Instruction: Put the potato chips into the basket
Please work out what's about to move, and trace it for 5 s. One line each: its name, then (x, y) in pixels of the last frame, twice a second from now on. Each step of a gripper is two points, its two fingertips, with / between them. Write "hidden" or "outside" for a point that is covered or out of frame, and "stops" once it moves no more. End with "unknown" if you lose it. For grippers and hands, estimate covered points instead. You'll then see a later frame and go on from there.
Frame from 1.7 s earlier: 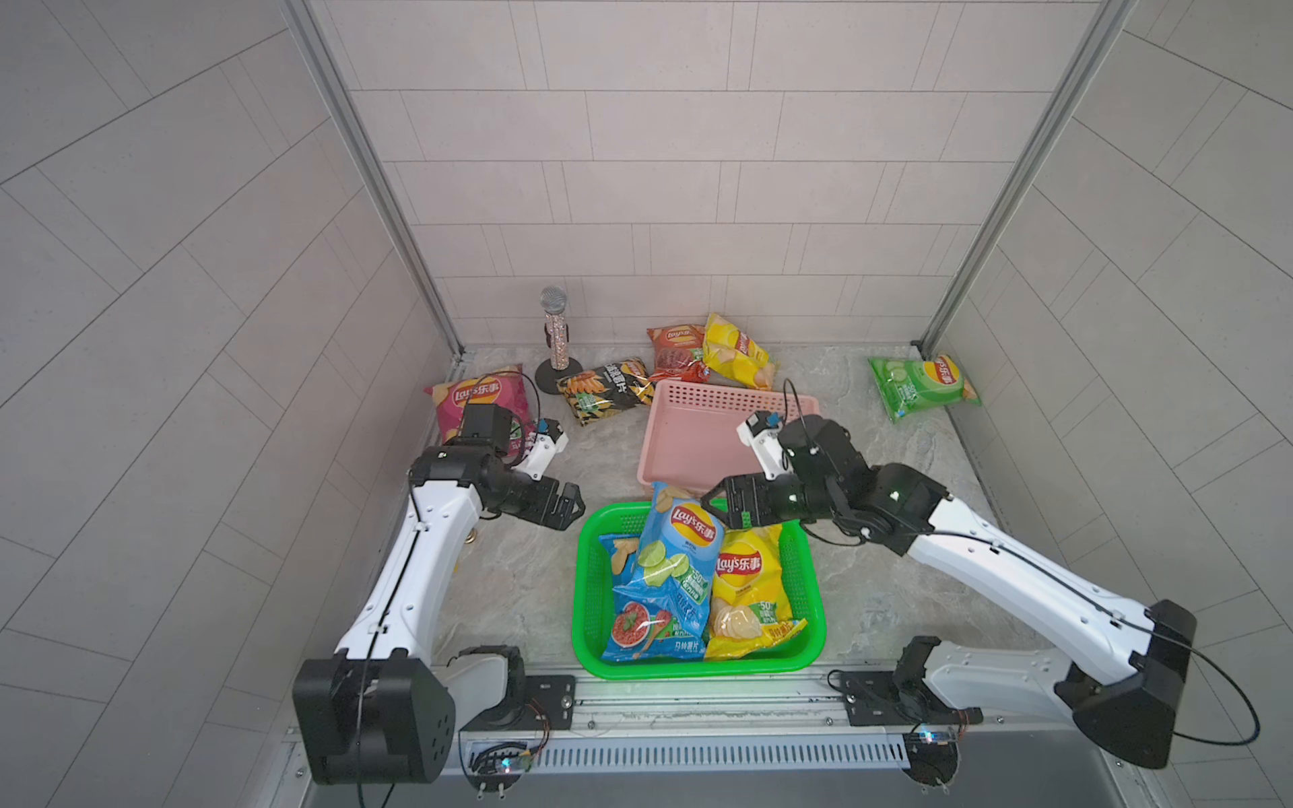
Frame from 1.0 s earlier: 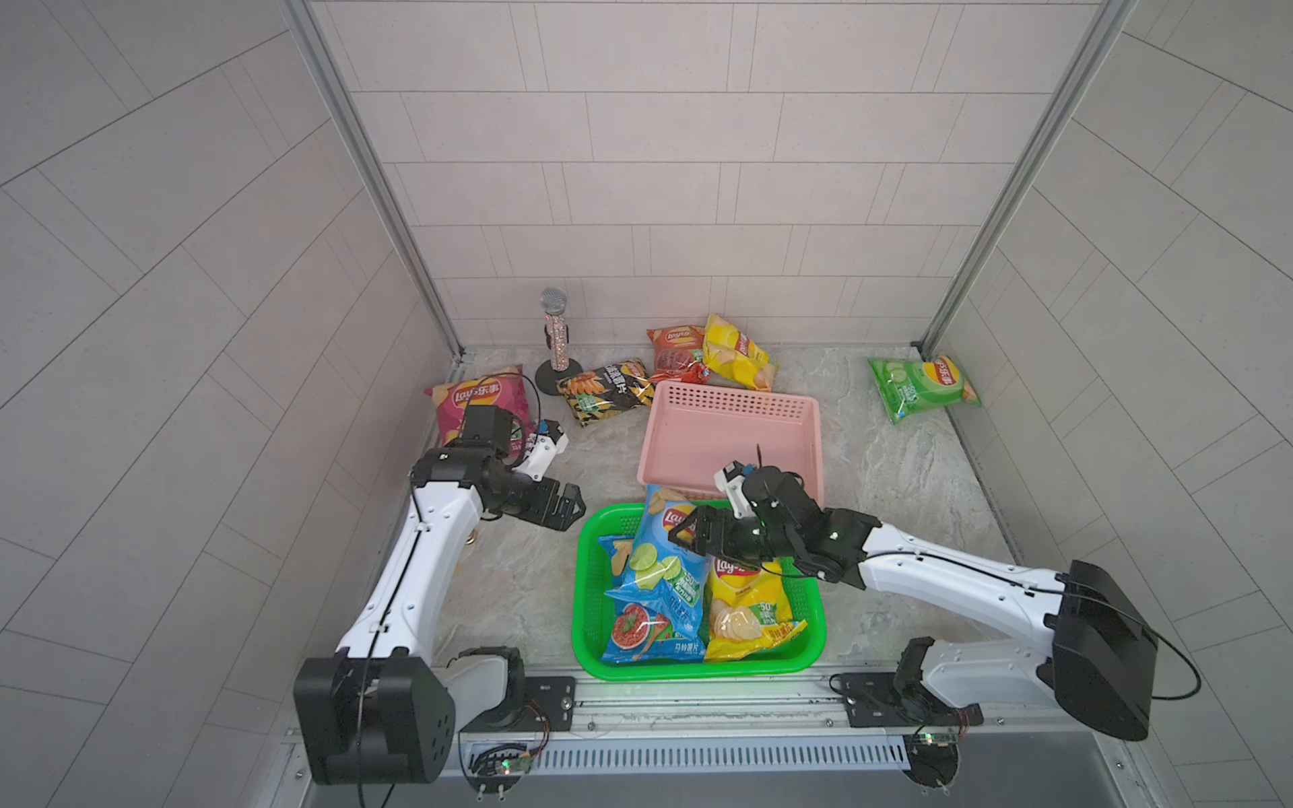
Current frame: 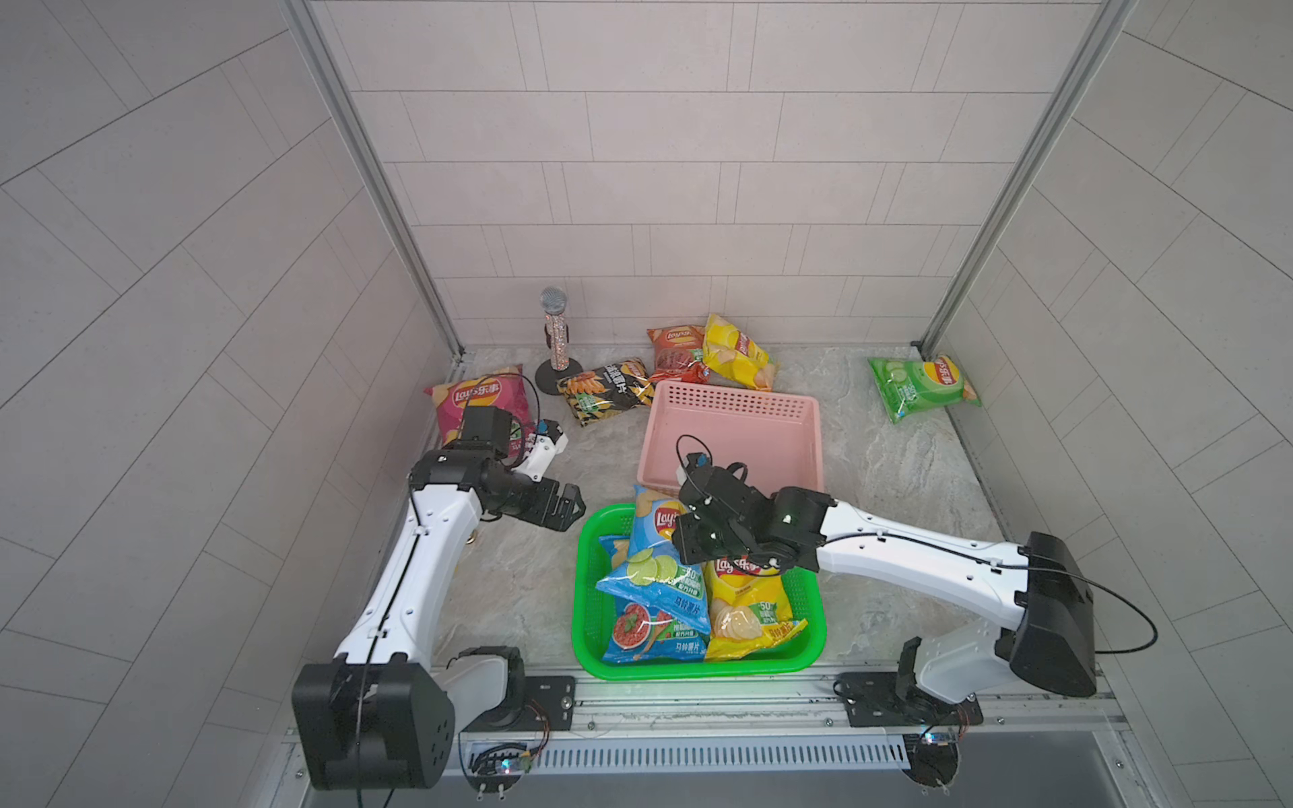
light blue lime chips bag: (665, 558) (662, 565) (651, 582) stops
right gripper: (673, 535)/(683, 560) (663, 548)/(676, 575) (643, 566)/(659, 594) (630, 576)/(651, 604) (626, 579)/(650, 604) (615, 583)/(637, 601) (604, 587)/(624, 599) (631, 564)/(649, 574) (778, 473)/(794, 487) (875, 415)/(889, 431) (892, 407)/(904, 422)

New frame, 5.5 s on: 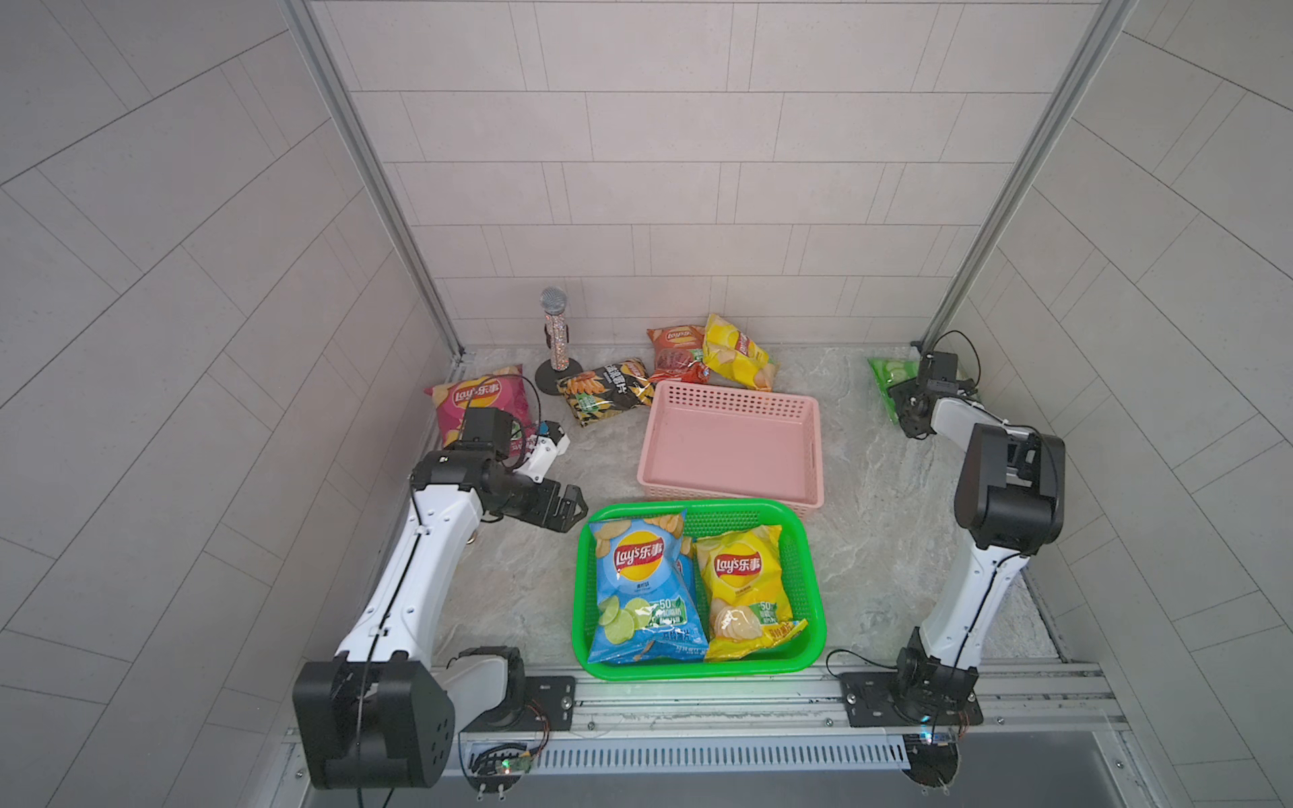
green chips bag: (921, 384) (921, 381) (930, 391) (931, 406) (886, 416) (810, 467) (743, 504) (739, 543) (738, 554) (741, 579) (744, 603)
right gripper: (889, 390)/(899, 408) (887, 390)/(898, 405) (899, 379)/(908, 393) (909, 373)/(917, 386) (875, 387)/(882, 397) (812, 442)/(816, 450) (766, 499)/(770, 507) (761, 541)/(765, 549) (768, 552)/(772, 561) (782, 568)/(786, 576) (796, 583)/(800, 591)

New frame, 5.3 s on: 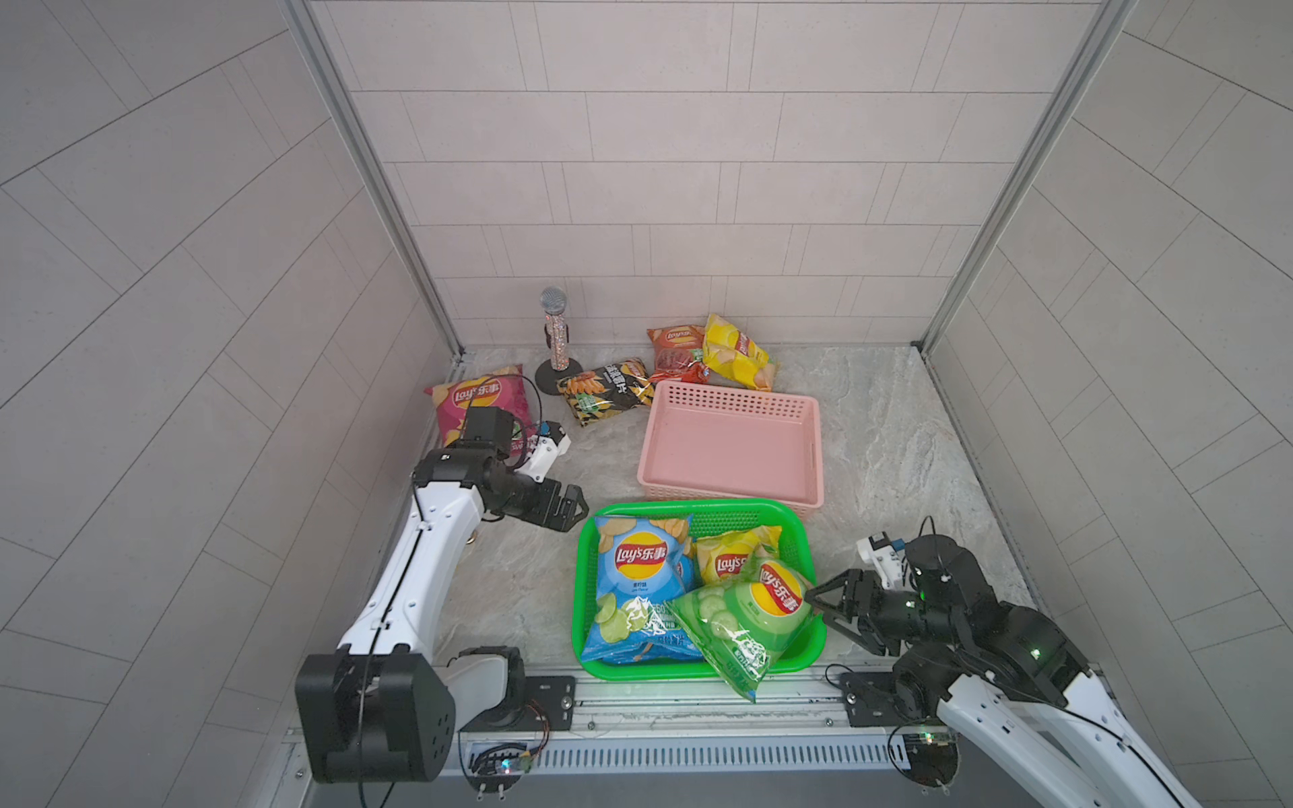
green chips bag: (746, 618) (745, 610) (753, 598) (756, 578) (766, 564) (754, 577) (743, 590) stops
right gripper: (804, 592)/(808, 600) (800, 582)/(806, 590) (804, 568)/(810, 576) (796, 538)/(802, 546) (789, 524)/(794, 532) (773, 533)/(777, 542) (758, 547)/(762, 555) (754, 530)/(761, 541) (740, 529)/(751, 542) (710, 562)/(723, 574) (714, 558)/(728, 573)

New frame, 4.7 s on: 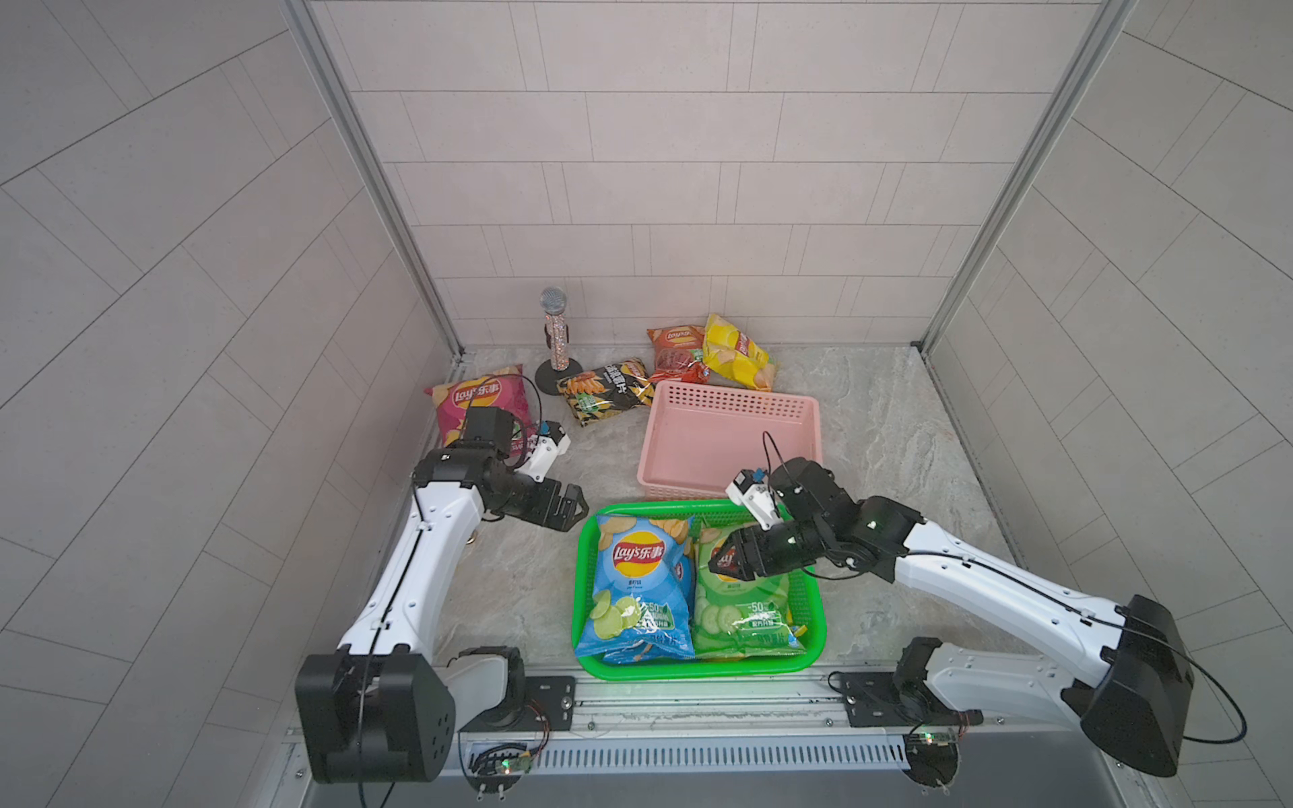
light blue lime chips bag: (640, 590) (640, 590) (640, 590) (640, 590) (640, 590) (661, 588) (668, 586) (669, 586) (669, 573) (669, 556) (672, 545)
green chips bag: (743, 590) (743, 590) (743, 590) (743, 590) (743, 590) (766, 592) (773, 592) (774, 592) (770, 585) (765, 577) (767, 570)
green plastic basket: (699, 592) (699, 592) (699, 592) (699, 592) (699, 592) (720, 590) (729, 590) (729, 590) (729, 582) (728, 572) (730, 565)
large yellow chips bag: (747, 594) (747, 594) (747, 594) (747, 594) (747, 594) (768, 596) (775, 596) (776, 596) (774, 590) (773, 583) (775, 577)
left gripper: (588, 503)/(580, 517) (588, 503)/(580, 517) (559, 508)/(541, 533) (550, 546)/(522, 572) (572, 562)/(539, 583) (602, 560)/(564, 578) (610, 556)/(573, 574) (597, 537)/(567, 555) (593, 525)/(568, 544) (592, 515)/(571, 535) (597, 502)/(578, 522)
right gripper: (707, 564)/(721, 576) (717, 555)/(731, 572) (736, 514)/(754, 533) (759, 498)/(775, 522) (770, 495)/(788, 523) (774, 500)/(792, 529) (779, 509)/(798, 537) (825, 526)/(838, 551) (832, 540)/(843, 561) (829, 552)/(838, 570) (832, 556)/(839, 571)

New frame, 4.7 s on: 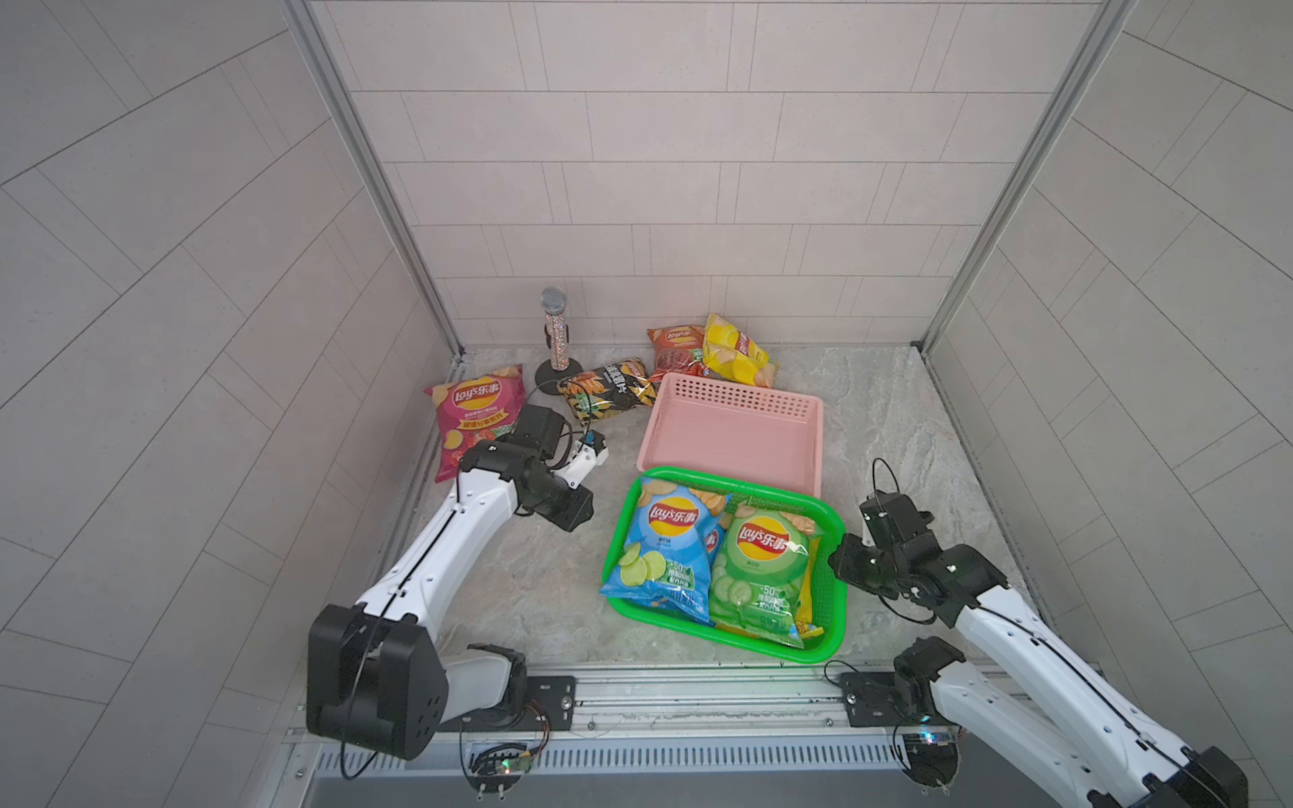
light blue lime chips bag: (669, 549) (674, 541) (675, 539) (675, 539) (669, 549) (661, 559) (659, 564) (672, 564) (696, 562) (735, 519) (775, 473)
green chips bag: (764, 574) (768, 567) (770, 566) (770, 566) (762, 586) (757, 589) (757, 589) (772, 585) (796, 580) (821, 551) (846, 521)
green plastic basket: (727, 568) (732, 563) (733, 562) (733, 562) (730, 579) (723, 583) (721, 584) (736, 582) (760, 580) (794, 552) (828, 523)
pink plastic basket: (731, 438) (734, 437) (735, 436) (735, 436) (720, 440) (696, 440) (670, 442) (654, 442) (645, 442) (642, 451) (638, 460)
large yellow chips bag: (772, 580) (777, 575) (778, 574) (778, 574) (774, 596) (769, 599) (768, 598) (782, 594) (807, 590) (832, 567) (858, 542)
black snack bag: (608, 388) (610, 388) (610, 388) hidden hidden hidden (554, 390) (550, 389) stops
magenta chips bag: (483, 420) (483, 420) (483, 420) (483, 420) (483, 420) (483, 420) (474, 419) (467, 418) (463, 418) stops
left gripper: (592, 511)/(572, 531) (600, 497)/(581, 515) (639, 441)/(623, 457) (667, 419)/(653, 434) (659, 418)/(647, 430) (635, 421)/(623, 435) (607, 430)/(596, 444) (590, 436)/(580, 451) (582, 440)/(572, 454) (578, 445)/(568, 460) (574, 449)/(564, 465)
right gripper: (828, 558)/(836, 574) (835, 554)/(841, 569) (829, 550)/(839, 569) (830, 549)/(842, 572) (832, 551)/(843, 572) (831, 555)/(841, 573) (827, 551)/(836, 567) (841, 546)/(848, 561) (865, 544)/(871, 558) (891, 539)/(898, 553) (918, 534)/(925, 549)

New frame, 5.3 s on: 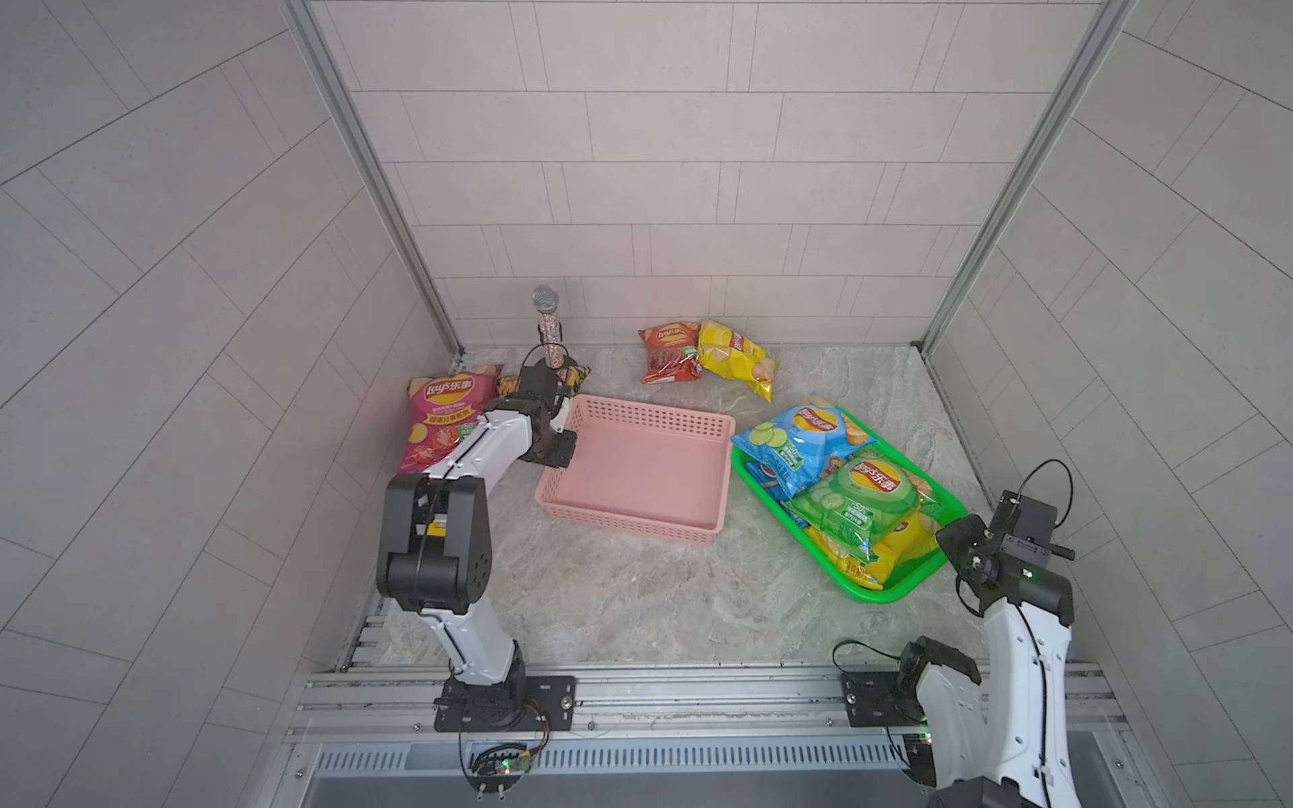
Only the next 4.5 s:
light blue lime chips bag: (802, 442) (825, 428) (851, 406) (855, 373) (850, 352) stops
green chips bag: (863, 501) (874, 490) (890, 469) (886, 430) (877, 406) stops
green plastic basket: (851, 503) (864, 492) (882, 470) (875, 430) (871, 407) stops
pink plastic basket: (636, 467) (640, 483) (646, 499) stops
large yellow chips bag: (875, 525) (882, 515) (894, 497) (889, 457) (881, 432) stops
left gripper: (572, 452)/(562, 469) (573, 464)/(563, 480) (575, 474)/(564, 490) (576, 475)/(564, 491) (576, 475)/(564, 491) (578, 486)/(565, 503) (577, 490)/(564, 512) (559, 475)/(548, 503) (564, 487)/(554, 513) (558, 489)/(550, 515)
right gripper: (935, 531)/(944, 545) (937, 530)/(945, 544) (942, 519)/(949, 533) (931, 476)/(937, 489) (920, 449)/(927, 462) (926, 433)/(933, 452) (873, 445)/(884, 468) (750, 516)/(758, 540) (733, 533)/(737, 555) (723, 523)/(731, 543)

